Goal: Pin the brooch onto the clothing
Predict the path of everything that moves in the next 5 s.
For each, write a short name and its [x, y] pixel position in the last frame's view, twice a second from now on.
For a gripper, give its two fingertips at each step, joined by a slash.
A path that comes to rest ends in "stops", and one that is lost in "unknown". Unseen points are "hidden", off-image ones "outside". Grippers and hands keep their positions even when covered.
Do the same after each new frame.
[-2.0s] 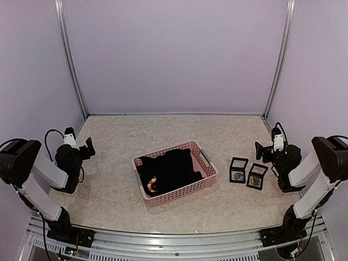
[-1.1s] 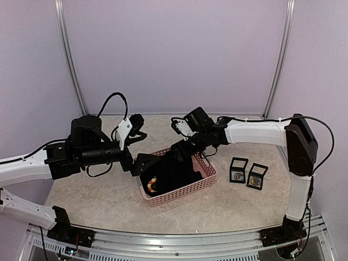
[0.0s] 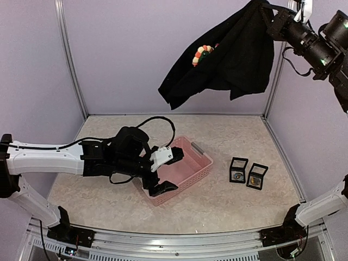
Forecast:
black T-shirt with flower decorations: [226, 61] [237, 79] [217, 83] [175, 120] [172, 163] [175, 162] [175, 161] [172, 157] [153, 151] [150, 153] [149, 153]
pink plastic basket: [172, 171] [151, 160] [116, 144] [93, 139] stops
robot's left gripper: [170, 163]/[177, 188] [186, 183]/[186, 183] [124, 138]/[124, 139] [105, 127]/[118, 128] [139, 118]/[153, 126] [171, 180]/[176, 195] [165, 176]/[165, 176] [151, 135]/[151, 135] [120, 112]/[120, 112] stops
robot's right gripper: [255, 7]/[255, 7] [244, 25]/[244, 25] [232, 9]/[232, 9] [166, 73]/[166, 73] [198, 117]/[208, 116] [208, 147]/[216, 144] [210, 155]/[218, 149] [212, 162]/[219, 153] [213, 158]/[215, 156] [177, 174]/[181, 160] [173, 171]/[177, 157]

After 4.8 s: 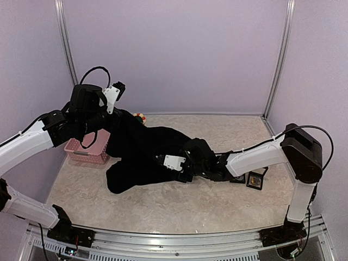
black T-shirt with flower decorations: [149, 153] [148, 152] [163, 112] [171, 105] [164, 156] [166, 173] [168, 181] [170, 181] [169, 181] [169, 182] [167, 184]
black hinged display box: [238, 170] [238, 170] [238, 170] [238, 170] [239, 173] [242, 178] [243, 181] stops
round brooch with white back: [238, 176] [238, 176] [238, 176] [238, 176] [240, 179] [244, 184] [246, 187] stops
robot's left gripper: [120, 112]/[120, 112] [119, 112]/[120, 112] [109, 40]/[110, 40] [116, 64]/[116, 64] [122, 160]/[122, 160] [116, 188]/[125, 189] [109, 172]/[111, 172] [111, 201]/[113, 200] [112, 155]/[122, 152] [130, 144]/[141, 143] [115, 141]/[125, 139]
robot's right gripper: [169, 174]/[173, 158] [178, 155]/[178, 155] [208, 39]/[208, 39] [209, 66]/[209, 66] [188, 188]/[188, 188] [199, 229]/[200, 223] [191, 144]/[196, 142] [194, 140]/[197, 139] [216, 143]/[227, 141] [208, 139]/[208, 139] [151, 191]/[152, 184]

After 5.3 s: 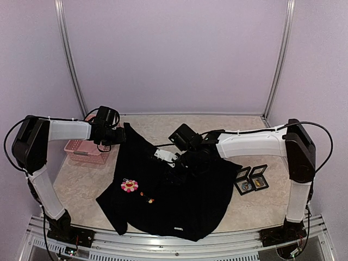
black T-shirt with flower decorations: [167, 187] [167, 188] [167, 188] [167, 188] [167, 187] [168, 183] [173, 172] [179, 165] stops
black hinged display box: [243, 181] [243, 181] [243, 181] [243, 181] [243, 181] [243, 181] [244, 180] [246, 179] [246, 179] [248, 178] [252, 177]
black hinged display box with gold brooch: [259, 177] [259, 177] [259, 177] [259, 177] [259, 177] [259, 177] [259, 177] [260, 178] [260, 178] [263, 178] [267, 179]
robot's left gripper: [115, 140]/[126, 138] [116, 140]/[126, 138] [117, 140]/[128, 139] [117, 140]/[128, 139] [117, 140]/[128, 139] [117, 137]/[128, 137] [121, 137]/[132, 137] [125, 144]/[136, 145] [122, 163]/[129, 164] [123, 176]/[129, 175] [105, 170]/[113, 170]
robot's right gripper: [162, 184]/[165, 176] [160, 167]/[168, 164] [164, 182]/[176, 179] [162, 177]/[170, 177] [165, 173]/[165, 173] [188, 122]/[188, 122] [218, 95]/[218, 95] [219, 97]/[230, 93] [241, 130]/[243, 130] [236, 162]/[236, 162] [246, 150]/[246, 150]

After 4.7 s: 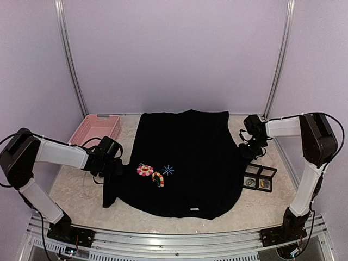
black T-shirt with flower decorations: [179, 165] [178, 166] [178, 166] [177, 169] [174, 177] [173, 176] [170, 171] stops
robot's left gripper: [115, 172]/[121, 171] [111, 164]/[118, 165] [155, 198]/[161, 213] [160, 217]/[160, 217] [156, 227]/[158, 239] [150, 142]/[158, 145] [131, 145]/[139, 145] [134, 132]/[147, 135] [141, 126]/[155, 130] stops
robot's right gripper: [244, 158]/[244, 158] [238, 134]/[238, 134] [200, 189]/[201, 189] [202, 195]/[203, 195] [213, 197]/[215, 196] [232, 204]/[232, 204] [233, 205]/[233, 205] [245, 185]/[250, 184] [252, 186]/[259, 183] [245, 185]/[255, 181] [247, 183]/[254, 179]

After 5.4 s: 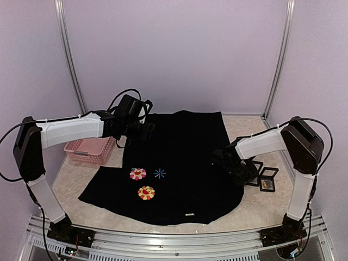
round brooch with white back: [253, 179] [254, 177] [255, 175] hidden hidden hidden hidden [178, 139] [176, 140] [176, 135] [177, 135]
robot's left gripper: [140, 127]/[154, 132] [140, 127]/[154, 132] [140, 127]/[154, 133] [140, 128]/[154, 133] [140, 128]/[154, 133] [152, 118]/[165, 127] [168, 127]/[170, 137] [172, 138]/[172, 140] [172, 144]/[172, 144] [170, 135]/[170, 135] [172, 136]/[172, 136]
robot's right gripper: [249, 180]/[255, 176] [251, 177]/[256, 173] [252, 176]/[256, 171] [255, 174]/[256, 173] [255, 170]/[255, 170] [226, 141]/[226, 141] [187, 134]/[187, 134] [182, 136]/[182, 136] [183, 147]/[183, 131] [185, 140]/[184, 126] [178, 137]/[178, 130]

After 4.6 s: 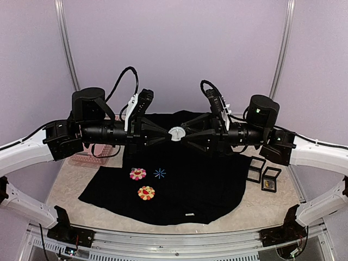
round brooch with white back: [177, 134] [178, 135] [179, 136] [179, 136] [177, 136] [181, 139] [184, 145] [183, 153] [182, 160] [179, 167] [177, 170]
robot's left gripper: [171, 135]/[171, 136] [172, 136]/[172, 137] [174, 139]/[174, 139] [173, 138]/[173, 138] [173, 138]/[173, 139] [156, 126]/[164, 137] [152, 173]/[161, 181] [159, 179]/[166, 187] [162, 185]/[165, 190] [164, 189]/[164, 189] [167, 185]/[168, 185]
robot's right gripper: [181, 140]/[181, 127] [177, 136]/[178, 132] [178, 141]/[178, 133] [188, 137]/[188, 129] [183, 137]/[183, 136] [185, 133]/[185, 133] [190, 151]/[190, 151] [187, 153]/[187, 153] [185, 160]/[185, 160] [185, 168]/[185, 168] [178, 174]/[178, 174]

